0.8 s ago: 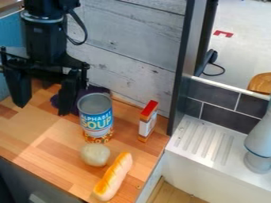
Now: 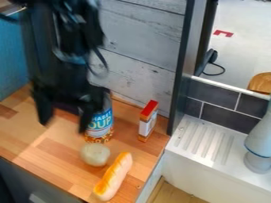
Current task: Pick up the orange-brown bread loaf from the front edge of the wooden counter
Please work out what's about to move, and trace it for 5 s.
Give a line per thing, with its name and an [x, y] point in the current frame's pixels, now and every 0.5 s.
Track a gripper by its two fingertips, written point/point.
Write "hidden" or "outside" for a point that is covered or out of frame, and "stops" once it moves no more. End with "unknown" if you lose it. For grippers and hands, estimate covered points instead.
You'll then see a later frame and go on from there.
orange-brown bread loaf: [113, 176] [113, 176] [113, 176] [113, 176] [113, 176] [114, 176] [115, 177] [108, 171] [71, 140] [33, 110] [27, 108]
black robot gripper: [44, 125]/[82, 133] [60, 140]/[97, 149] [77, 156]/[112, 166] [92, 170]/[124, 181] [97, 176]/[127, 188] [101, 177]/[130, 189] [103, 176]/[128, 186] [97, 172]/[118, 179] [58, 143]/[83, 145] [19, 114]/[47, 111] [15, 113]/[40, 110]

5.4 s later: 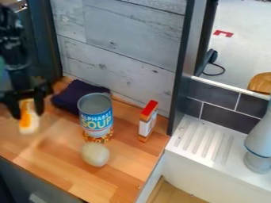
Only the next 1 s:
orange-brown bread loaf: [28, 112] [39, 118] [45, 122]
black robot gripper: [18, 119]/[40, 115] [29, 126]/[50, 122] [33, 125]/[57, 121]

